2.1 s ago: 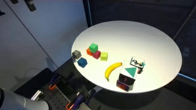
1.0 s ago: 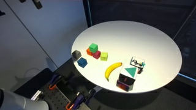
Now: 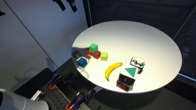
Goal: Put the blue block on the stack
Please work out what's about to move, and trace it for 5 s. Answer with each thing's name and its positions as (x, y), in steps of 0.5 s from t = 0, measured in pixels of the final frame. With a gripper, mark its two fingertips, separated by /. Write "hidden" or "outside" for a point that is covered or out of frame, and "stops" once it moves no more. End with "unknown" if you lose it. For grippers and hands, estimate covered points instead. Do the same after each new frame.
gripper: (75, 12)/(65, 11) (82, 19)/(73, 17) (91, 22)/(81, 19) (97, 26)/(88, 22) (98, 25)/(89, 22) (98, 26)/(89, 22) (101, 27)/(92, 23) (104, 32)/(95, 28) (104, 35)/(95, 31) (110, 40)/(102, 35) (115, 45)/(108, 40)

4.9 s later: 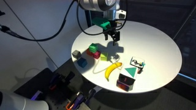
gripper: (114, 45)/(107, 40) (116, 46)/(109, 41) (116, 46)/(109, 41) (115, 52)/(108, 47) (118, 55)/(111, 50) (119, 56)/(112, 51) (119, 59)/(112, 53) (118, 59)/(111, 54) (118, 60)/(110, 54) (117, 62)/(109, 56) (116, 61)/(109, 56)

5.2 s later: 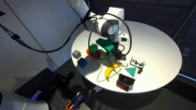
gripper: (116, 62)/(108, 56) (117, 62)/(109, 56) (117, 62)/(109, 56) (117, 62)/(110, 56) (117, 63)/(109, 57) (115, 62)/(108, 57) (113, 64)/(106, 58) (113, 64)/(105, 58) (114, 62)/(106, 57) (108, 65)/(99, 60) (100, 62)/(91, 58)

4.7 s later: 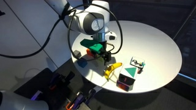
blue block: (82, 62) (82, 62) (82, 62) (82, 62) (82, 62) (82, 62) (83, 62) (86, 58) (90, 54) (95, 53) (99, 52)
gripper: (106, 65)/(96, 60) (98, 60)/(89, 56) (92, 59)/(85, 55) (88, 62)/(81, 57) (86, 63)/(79, 59) (85, 64)/(81, 62) (86, 63)/(82, 61) (87, 60)/(83, 58) (93, 54)/(89, 52) (99, 53)/(94, 51) (102, 53)/(97, 51)

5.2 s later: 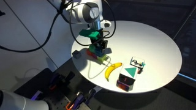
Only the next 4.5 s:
gripper: (103, 52)/(98, 51) (104, 51)/(99, 50) (103, 51)/(98, 49) (103, 51)/(98, 49) (104, 50)/(96, 47) (105, 50)/(97, 47) (106, 48)/(97, 45) (101, 50)/(91, 47) (97, 47)/(86, 43) (90, 41)/(80, 36)

